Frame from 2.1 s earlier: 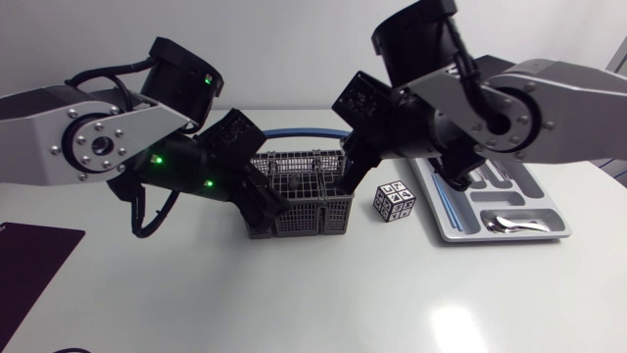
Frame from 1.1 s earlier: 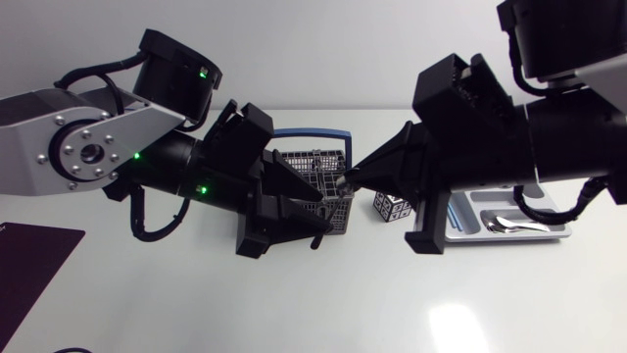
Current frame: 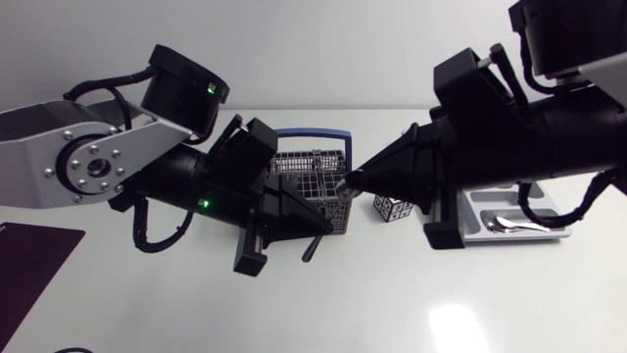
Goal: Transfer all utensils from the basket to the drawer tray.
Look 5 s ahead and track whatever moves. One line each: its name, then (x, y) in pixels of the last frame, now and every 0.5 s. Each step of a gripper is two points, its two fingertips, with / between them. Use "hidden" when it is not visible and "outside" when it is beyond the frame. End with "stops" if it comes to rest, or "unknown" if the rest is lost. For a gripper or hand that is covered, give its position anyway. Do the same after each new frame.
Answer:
silver spoon: (327, 216) (331, 165) (338, 148) (341, 142) (350, 145) hidden hidden hidden (519, 223) stops
robot's left gripper: (334, 233)/(335, 234) (331, 181)/(331, 181) (338, 165)/(338, 165) (340, 159)/(340, 159) (325, 139)/(351, 157) (283, 136)/(310, 156) (276, 145)/(303, 165) (267, 154)/(292, 175) (243, 154)/(269, 177) (228, 176)/(252, 199) (226, 189)/(246, 213)
robot's right gripper: (346, 184)/(347, 182) (342, 158)/(361, 142) (326, 148)/(341, 142) (328, 147)/(331, 146) (340, 148)/(340, 148) (430, 177)/(430, 177) (492, 196)/(492, 196) (511, 222)/(510, 220) (509, 216)/(506, 191) (410, 190)/(420, 162) (315, 180)/(335, 169)

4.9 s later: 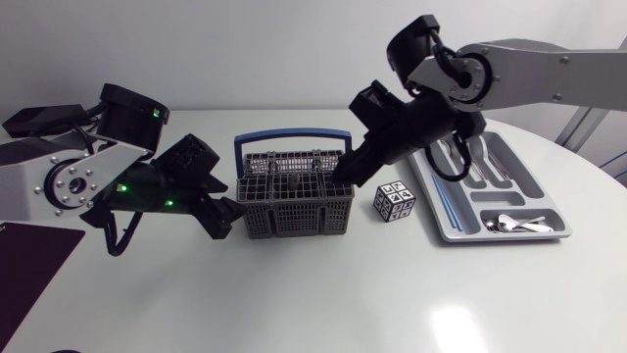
silver spoon: (295, 193) (295, 193) (294, 186) (293, 179) (295, 170) (316, 170) (413, 150) (496, 189) (521, 216) (517, 225) (517, 226)
robot's left gripper: (227, 187)/(248, 211) (223, 189)/(242, 214) (223, 194)/(241, 220) (227, 192)/(245, 219) (234, 199)/(251, 226) (236, 201)/(254, 228) (236, 201)/(254, 230) (239, 200)/(257, 229) (237, 198)/(256, 228) (223, 194)/(243, 220) (222, 183)/(244, 205)
robot's right gripper: (329, 183)/(348, 168) (285, 189)/(306, 183) (287, 179)/(297, 178) (288, 177)/(289, 177) (289, 164)/(289, 164) (314, 153)/(314, 153) (420, 135)/(420, 135) (530, 194)/(530, 194) (504, 213)/(514, 213) (455, 184)/(487, 176) (375, 184)/(403, 175)

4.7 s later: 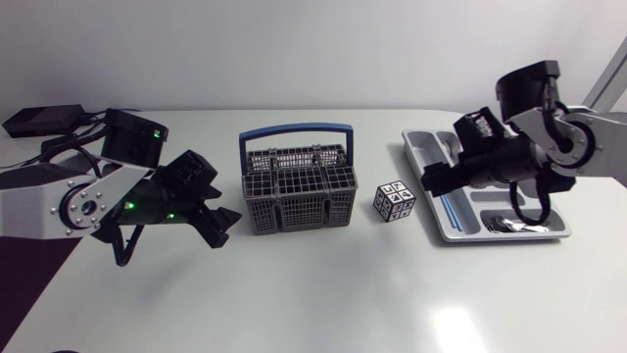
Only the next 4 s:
robot's left gripper: (221, 193)/(243, 217) (219, 181)/(241, 201) (222, 172)/(243, 190) (226, 173)/(247, 192) (213, 164)/(238, 184) (164, 133)/(202, 159) (127, 132)/(173, 154) (98, 146)/(153, 172) (84, 188)/(141, 203)
robot's right gripper: (420, 184)/(450, 175) (360, 185)/(386, 176) (351, 188)/(379, 178) (354, 186)/(382, 175) (363, 191)/(394, 180) (411, 167)/(452, 154) (468, 158)/(518, 144) (511, 160)/(576, 150) (510, 190)/(575, 184)

